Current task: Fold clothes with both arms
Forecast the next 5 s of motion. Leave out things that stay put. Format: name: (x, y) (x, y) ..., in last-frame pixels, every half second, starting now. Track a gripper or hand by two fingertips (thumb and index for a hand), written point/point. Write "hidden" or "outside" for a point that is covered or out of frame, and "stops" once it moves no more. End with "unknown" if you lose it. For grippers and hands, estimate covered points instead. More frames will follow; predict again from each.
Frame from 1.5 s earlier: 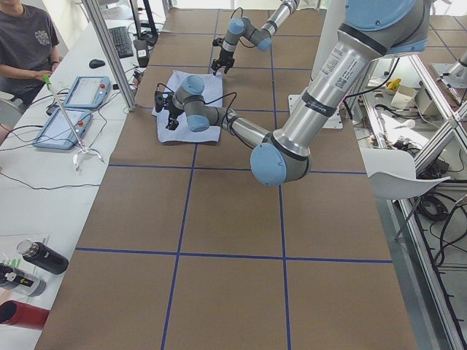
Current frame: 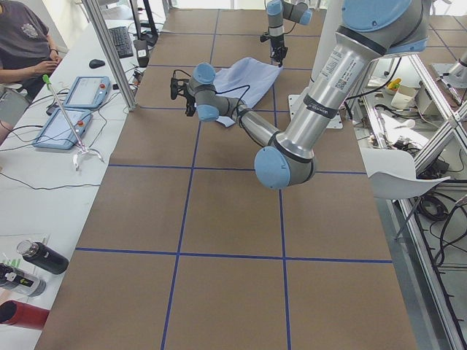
light blue shirt: (242, 87) (244, 87) (245, 87) (247, 87) (247, 87) (247, 87) (247, 87) (246, 88) (241, 93) (237, 99) (227, 103)
robot's left gripper: (186, 113)/(186, 96) (204, 108)/(203, 91) (225, 112)/(222, 96) (230, 121)/(226, 107) (230, 123)/(227, 110) (230, 125)/(228, 113) (231, 126)/(229, 116) (231, 125)/(230, 120) (224, 124)/(224, 123) (202, 124)/(202, 124) (164, 121)/(164, 120)
robot's right gripper: (278, 67)/(278, 67) (292, 70)/(296, 67) (252, 65)/(264, 61) (224, 55)/(235, 53) (220, 53)/(230, 51) (219, 54)/(230, 51) stops

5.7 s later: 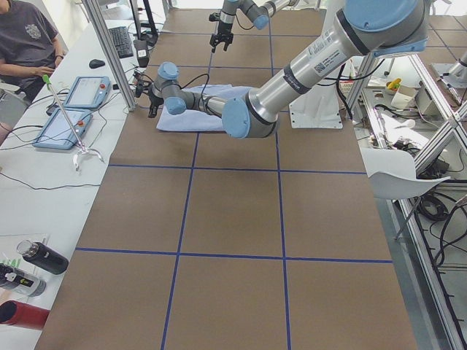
light blue shirt: (209, 109) (209, 109) (209, 109) (209, 109) (209, 109) (209, 109) (209, 109) (212, 108) (215, 108) (218, 108) (219, 107)
robot's left gripper: (152, 116)/(153, 109) (173, 108)/(175, 92) (182, 111)/(184, 94) (181, 111)/(184, 95) (181, 112)/(184, 95) (181, 112)/(183, 96) (181, 112)/(183, 96) (181, 111)/(183, 95) (185, 110)/(187, 93) (222, 113)/(220, 96) (258, 121)/(251, 107)
robot's right gripper: (214, 54)/(225, 52) (224, 69)/(235, 67) (235, 76)/(246, 75) (244, 84)/(255, 83) (245, 88)/(256, 86) (246, 90)/(255, 88) (247, 92)/(255, 90) (252, 92)/(253, 92) (254, 89)/(254, 89) (260, 86)/(260, 86) (263, 85)/(263, 85)

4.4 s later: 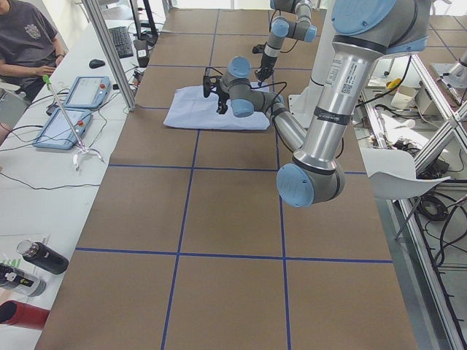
light blue shirt: (217, 108) (219, 107) (220, 106) (222, 106) (222, 106) (222, 105) (223, 104) (218, 104) (212, 104) (207, 103) (202, 102)
robot's left gripper: (214, 111)/(214, 94) (254, 121)/(248, 106) (266, 128)/(259, 116) (267, 131)/(262, 123) (269, 131)/(264, 124) (269, 127)/(268, 125) (272, 112)/(272, 112) (258, 91)/(258, 90) (222, 94)/(221, 94) (204, 102)/(204, 102) (193, 109)/(193, 109)
robot's right gripper: (259, 86)/(259, 86) (262, 85)/(263, 85) (264, 86)/(264, 85) (264, 86)/(264, 86) (264, 86)/(264, 86) (264, 86)/(265, 86) (266, 80)/(266, 80) (251, 67)/(251, 67) (222, 65)/(222, 65) (201, 74)/(201, 74) (192, 81)/(192, 81)

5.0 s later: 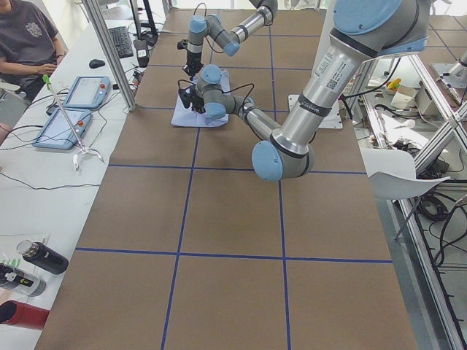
light blue shirt: (202, 102) (201, 102) (199, 102) (198, 101) (198, 101) (198, 101) (198, 101) (198, 101) (197, 100) (193, 98) (186, 93)
hand on the left: (54, 64)/(57, 67) (53, 65)/(56, 68) (53, 66)/(56, 69) (53, 66)/(55, 69) (53, 67)/(55, 70) (53, 67)/(55, 70) (53, 66)/(56, 69) (53, 65)/(56, 68) (53, 65)/(56, 68) (44, 50)/(47, 51) (24, 16)/(26, 13)
robot's left gripper: (193, 109)/(193, 109) (184, 115)/(182, 108) (174, 114)/(171, 103) (178, 106)/(176, 97) (185, 103)/(183, 93) (185, 105)/(183, 95) stops
robot's right gripper: (192, 81)/(192, 81) (185, 84)/(186, 84) (172, 78)/(182, 74) (179, 76)/(190, 72) (186, 81)/(188, 81) (187, 88)/(190, 87) (188, 91)/(199, 87) (189, 90)/(196, 87) (189, 87)/(189, 87) (178, 84)/(178, 83) (174, 78)/(174, 78)

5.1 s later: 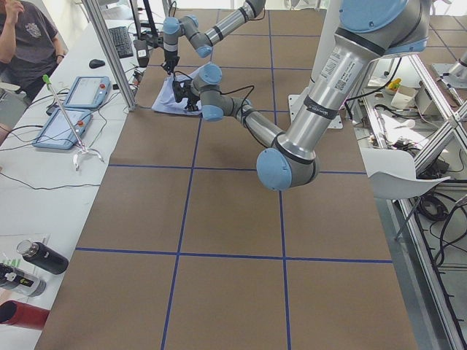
hand on the left: (20, 9)/(22, 5) (33, 39)/(36, 39) (46, 67)/(49, 72) (45, 70)/(48, 74) (44, 72)/(47, 76) (47, 69)/(50, 72) (49, 67)/(52, 71) (48, 70)/(50, 76) (47, 74)/(48, 82) (49, 75)/(52, 82) (49, 75)/(52, 82)
hand on the right: (57, 63)/(58, 68) (52, 65)/(55, 69) (48, 66)/(52, 70) (47, 68)/(51, 72) (46, 69)/(50, 74) (48, 66)/(52, 71) (50, 64)/(53, 68) (50, 65)/(53, 70) (50, 67)/(53, 71) (52, 66)/(53, 71) (47, 45)/(47, 46)
robot's left gripper: (186, 108)/(184, 98) (193, 109)/(190, 99) (199, 107)/(197, 97) (195, 122)/(198, 112) (182, 147)/(191, 135) (173, 187)/(187, 168) (168, 227)/(182, 205) (170, 231)/(182, 207) (174, 232)/(185, 208) (177, 227)/(189, 204) (177, 225)/(189, 202)
robot's right gripper: (172, 75)/(173, 75) (167, 64)/(170, 61) (171, 54)/(175, 52) (183, 39)/(187, 35) (199, 20)/(202, 15) (223, 11)/(224, 6) (230, 12)/(230, 7) (230, 13)/(230, 7) (228, 9)/(229, 2) (230, 10)/(230, 4) (231, 12)/(232, 6)

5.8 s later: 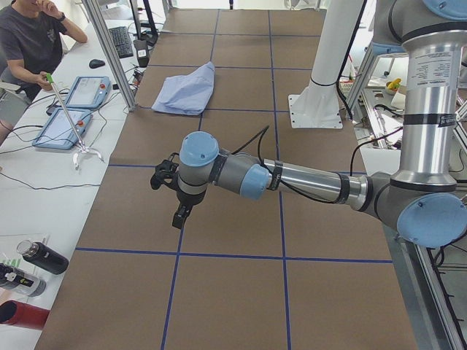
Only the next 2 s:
hand on the left: (47, 74)/(52, 82) (49, 74)/(53, 82) (51, 73)/(54, 81) (57, 59)/(59, 65) (60, 51)/(63, 56)
hand on the right: (39, 7)/(35, 1) (35, 22)/(31, 21) (32, 36)/(28, 40) (46, 52)/(45, 57) (54, 61)/(55, 68)
robot's left gripper: (180, 225)/(193, 202) (181, 221)/(194, 199) (184, 217)/(196, 194) stops

